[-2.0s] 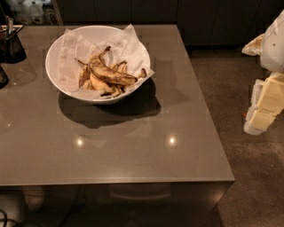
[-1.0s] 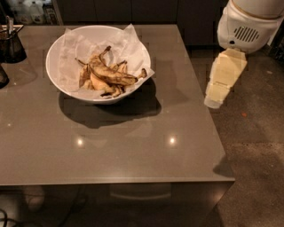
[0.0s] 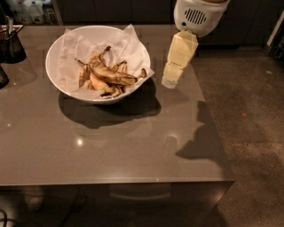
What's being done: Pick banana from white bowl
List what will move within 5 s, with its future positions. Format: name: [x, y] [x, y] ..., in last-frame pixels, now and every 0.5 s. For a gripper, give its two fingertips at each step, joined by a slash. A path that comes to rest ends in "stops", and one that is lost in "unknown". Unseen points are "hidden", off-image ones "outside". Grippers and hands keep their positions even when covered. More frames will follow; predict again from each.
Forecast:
robot gripper: [169, 86]/[180, 25] [157, 85]/[168, 25] [146, 83]/[156, 26] [138, 82]/[148, 26] [133, 82]/[143, 26] [127, 83]/[137, 27] [125, 83]/[134, 28] [113, 83]/[121, 28] [107, 82]/[115, 28] [105, 81]/[114, 29] [102, 80]/[113, 29]

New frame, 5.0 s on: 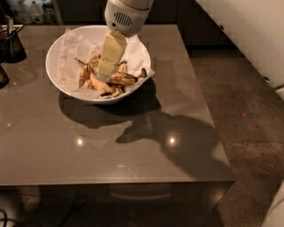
robot gripper: [102, 80]/[113, 29] [101, 80]/[111, 31] [100, 81]/[110, 35] [99, 82]/[109, 40] [99, 82]/[108, 44] [99, 83]/[108, 46] [99, 83]/[108, 51] [101, 81]/[109, 57] [101, 81]/[109, 61] [101, 81]/[108, 62] [100, 82]/[108, 64]

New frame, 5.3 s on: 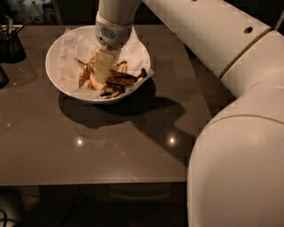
overripe banana: [110, 73] [110, 73] [110, 73] [110, 72] [107, 69] [105, 65] [102, 64] [101, 61] [99, 60] [99, 67] [98, 80]
robot gripper: [100, 83]/[108, 64] [101, 82]/[108, 66] [102, 81]/[109, 67] [103, 80]/[109, 68] [101, 77]/[107, 65] [100, 74]/[106, 62] [98, 73]/[104, 61] [99, 72]/[104, 58] [99, 71]/[104, 56] [99, 79]/[104, 62] [97, 94]/[103, 74]

